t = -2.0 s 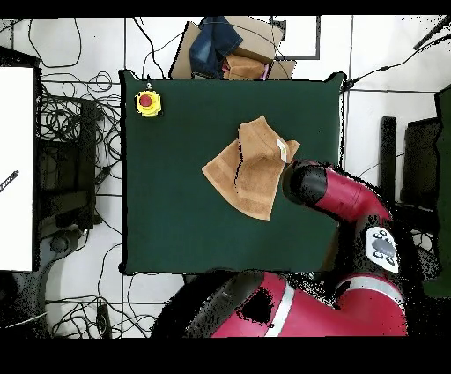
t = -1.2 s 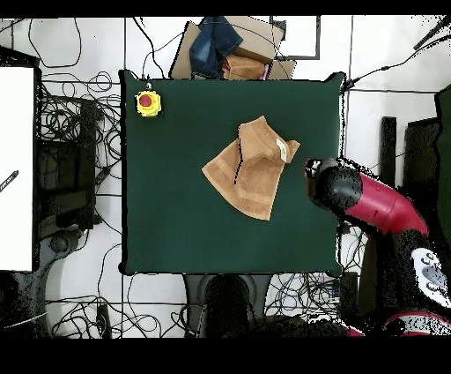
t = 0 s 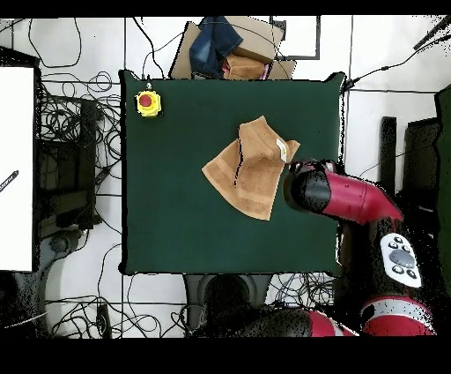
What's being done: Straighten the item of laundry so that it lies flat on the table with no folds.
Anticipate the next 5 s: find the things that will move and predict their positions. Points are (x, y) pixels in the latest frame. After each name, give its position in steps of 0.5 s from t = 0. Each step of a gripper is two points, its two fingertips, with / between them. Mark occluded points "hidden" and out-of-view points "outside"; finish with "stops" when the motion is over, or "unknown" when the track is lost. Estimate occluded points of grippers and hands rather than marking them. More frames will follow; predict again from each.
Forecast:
gripper: (314, 162)/(314, 162) (316, 153)/(316, 153) (311, 154)/(311, 154) (297, 158)/(297, 158) (281, 158)/(281, 158) (285, 156)/(285, 156) (288, 147)/(288, 147) (284, 144)/(284, 144) (274, 130)/(274, 130) (280, 128)/(280, 128) (278, 135)/(278, 135)

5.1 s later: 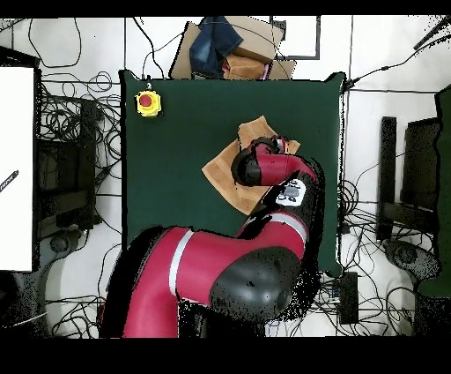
gripper: (277, 135)/(277, 135) (278, 138)/(278, 138) (285, 139)/(285, 139) (293, 141)/(293, 141) (294, 142)/(294, 142) (297, 143)/(297, 143) (293, 141)/(293, 141) (281, 136)/(281, 136) (282, 136)/(282, 136) (284, 137)/(284, 137) (280, 133)/(280, 133)

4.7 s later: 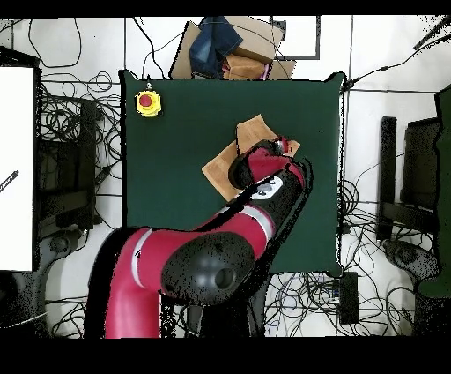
gripper: (284, 136)/(284, 136) (281, 132)/(281, 132) (291, 132)/(291, 132) (297, 152)/(297, 152) (294, 158)/(294, 158) (282, 158)/(282, 158) (254, 155)/(254, 155) (249, 152)/(249, 152) (267, 152)/(267, 152) (254, 156)/(254, 156) (255, 150)/(255, 150)

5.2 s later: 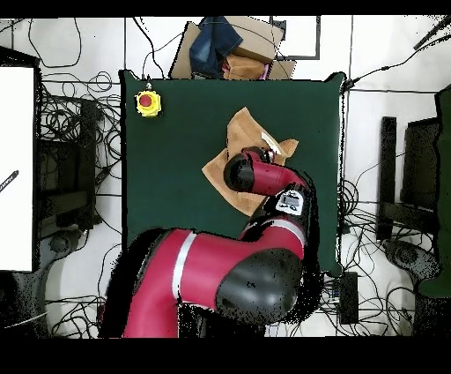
gripper: (265, 148)/(265, 148) (279, 140)/(279, 140) (273, 132)/(273, 132) (266, 133)/(266, 133) (277, 135)/(277, 135) (300, 138)/(300, 138) (297, 136)/(297, 136) (294, 136)/(294, 136) (277, 137)/(277, 137) (264, 142)/(264, 142) (267, 146)/(267, 146)

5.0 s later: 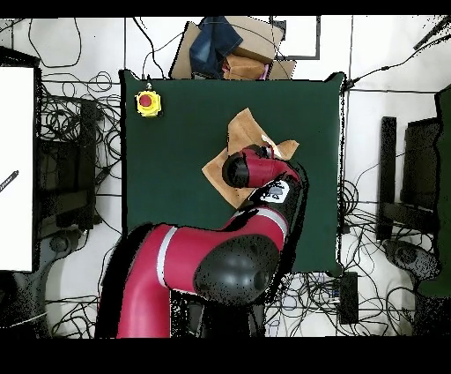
gripper: (267, 146)/(267, 146) (267, 144)/(267, 144) (273, 142)/(273, 142) (280, 138)/(280, 138) (262, 150)/(262, 150) (247, 153)/(247, 153) (256, 153)/(256, 153) (249, 157)/(249, 157) (237, 163)/(237, 163) (244, 165)/(244, 165) (254, 170)/(254, 170)

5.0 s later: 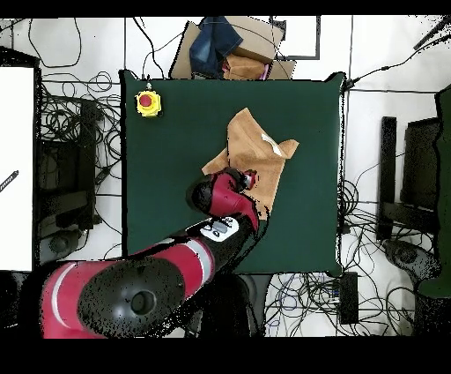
gripper: (254, 170)/(254, 170) (236, 180)/(236, 180) (226, 181)/(226, 181) (237, 151)/(237, 151) (227, 149)/(227, 149) (201, 161)/(201, 161) (204, 162)/(204, 162) (216, 157)/(216, 157) (220, 155)/(220, 155) (224, 157)/(224, 157) (227, 167)/(227, 167)

